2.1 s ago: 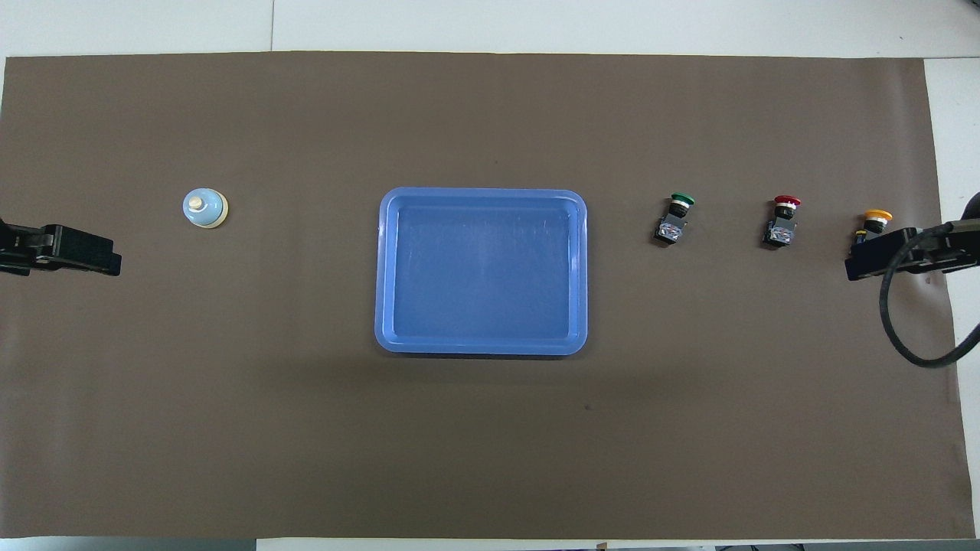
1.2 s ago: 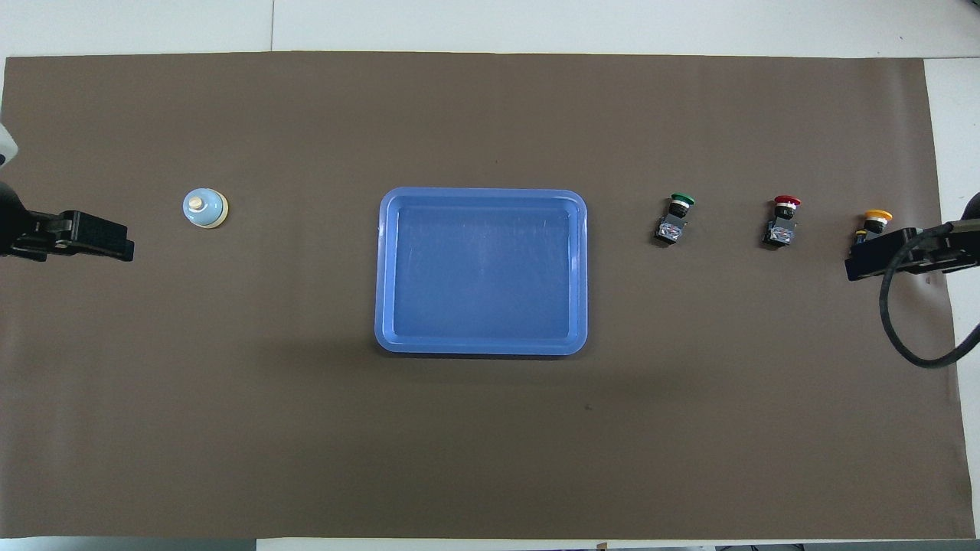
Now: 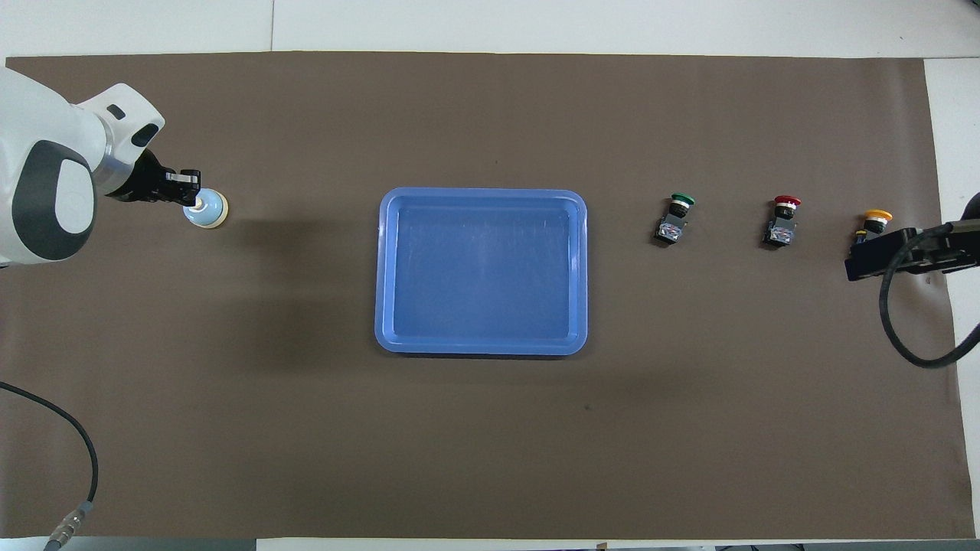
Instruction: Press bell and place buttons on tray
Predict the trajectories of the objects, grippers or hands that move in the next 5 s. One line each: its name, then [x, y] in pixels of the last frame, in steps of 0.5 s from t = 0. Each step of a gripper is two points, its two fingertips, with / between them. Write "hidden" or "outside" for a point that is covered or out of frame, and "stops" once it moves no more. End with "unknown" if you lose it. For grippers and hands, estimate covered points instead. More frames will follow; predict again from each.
robot's left gripper: [182, 199]/[181, 199] [179, 200]/[178, 200] [178, 198]/[178, 198] [188, 203]/[187, 203] [189, 203]/[188, 203] [175, 199]/[162, 201] [128, 207]/[57, 216] [92, 245]/[9, 256] [91, 262]/[6, 272] stops
robot's right gripper: [943, 262]/[855, 269] [943, 262]/[855, 269] [943, 262]/[855, 269] [943, 262]/[855, 269] [943, 262]/[855, 269] [943, 262]/[855, 269] [947, 262]/[858, 269] [954, 263]/[866, 268] [953, 263]/[864, 268] [950, 258]/[862, 263] [862, 246]/[784, 239]

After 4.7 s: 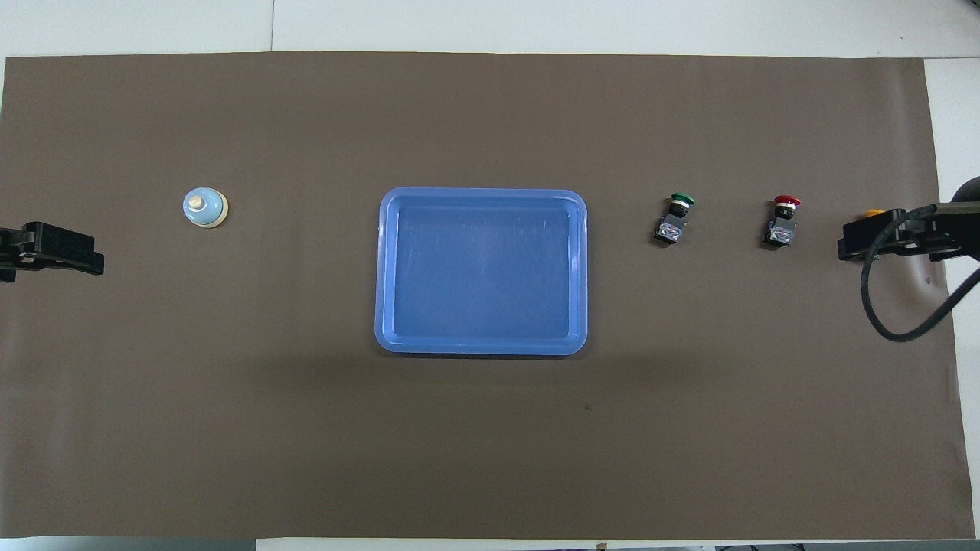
robot's right gripper: [931, 250]/[845, 249] [813, 236]/[741, 225] [738, 227]/[679, 214] [710, 231]/[657, 219] [696, 228]/[645, 217] [677, 227]/[655, 223] [688, 201]/[663, 197] [587, 223]/[561, 220] [548, 246]/[524, 244] [548, 263]/[525, 262] [564, 261]/[510, 257]

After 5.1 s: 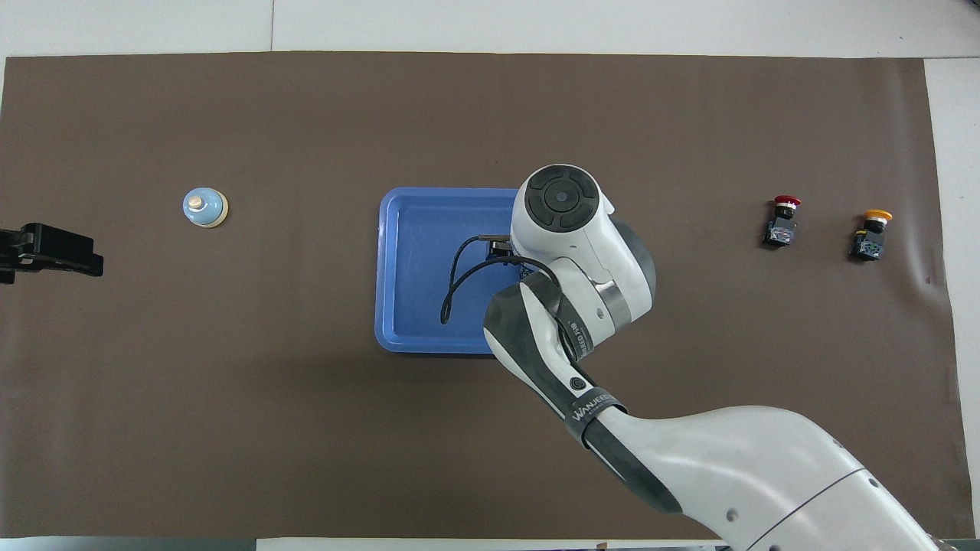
red push button: [782, 222] hidden [782, 222] [782, 222] [782, 222] [777, 218] [753, 197] hidden hidden hidden hidden
robot's right gripper: [570, 257]/[515, 252] [720, 190]/[659, 173] [835, 196]/[774, 186] [820, 216]/[765, 207] [803, 225]/[755, 218] [787, 223]/[762, 220] [743, 188]/[715, 186] [590, 209]/[562, 206] [504, 246]/[477, 243] [498, 260]/[473, 257] [501, 269]/[473, 266]

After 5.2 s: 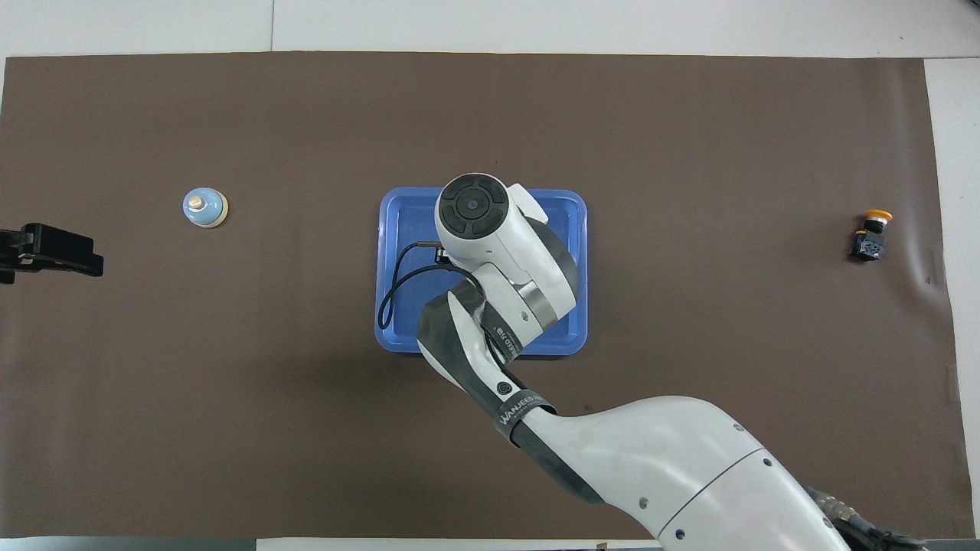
yellow push button: [871, 234] [871, 234] [871, 234] hidden [871, 234] [871, 234] [870, 232] [834, 212] [658, 188] [521, 206] [479, 222]
robot's right gripper: [506, 271]/[464, 266] [550, 238]/[494, 226] [728, 171]/[664, 156] [877, 182]/[812, 175] [910, 215]/[850, 209] [905, 235]/[848, 230] [879, 239]/[854, 236] [858, 210]/[833, 210] [707, 192]/[681, 188] [537, 235]/[511, 230] [454, 271]/[430, 268]

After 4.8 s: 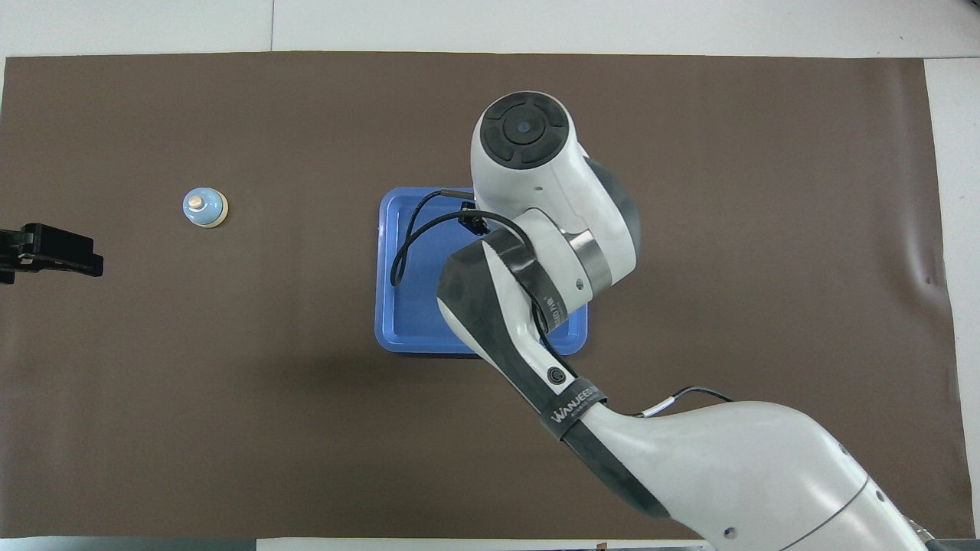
yellow push button: [479, 222] hidden hidden [433, 280] stops
robot's left gripper: [86, 267]/outside [86, 267]/outside [86, 267]/outside [86, 267]/outside [86, 267]/outside [86, 267]/outside [86, 267]/outside [86, 267]/outside [86, 267]/outside [93, 254]/[45, 259] [150, 216]/[150, 216]
robot's right gripper: [482, 254]/[457, 250] [442, 283]/[419, 281] [443, 283]/[420, 281] [474, 267]/[419, 259] [592, 192]/[535, 174] [757, 158]/[691, 153] [870, 171]/[800, 172] [944, 221]/[864, 221] [957, 254]/[874, 254] [959, 256]/[876, 257] [972, 259]/[886, 260]

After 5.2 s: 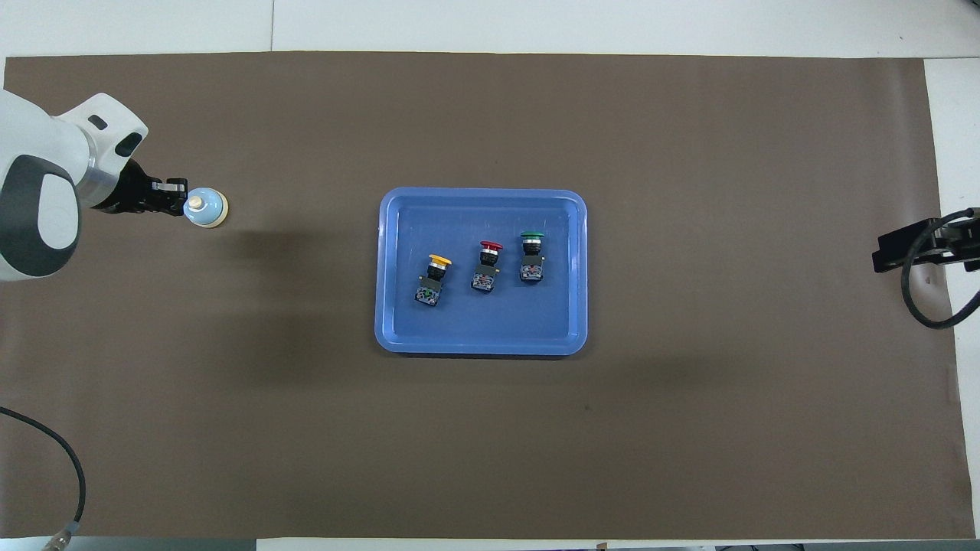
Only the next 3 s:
robot's left gripper: [168, 209]/[167, 209] [178, 199]/[177, 199] [178, 199]/[178, 199] [179, 198]/[178, 198] [128, 207]/[108, 210] [71, 245]/outside [59, 256]/outside

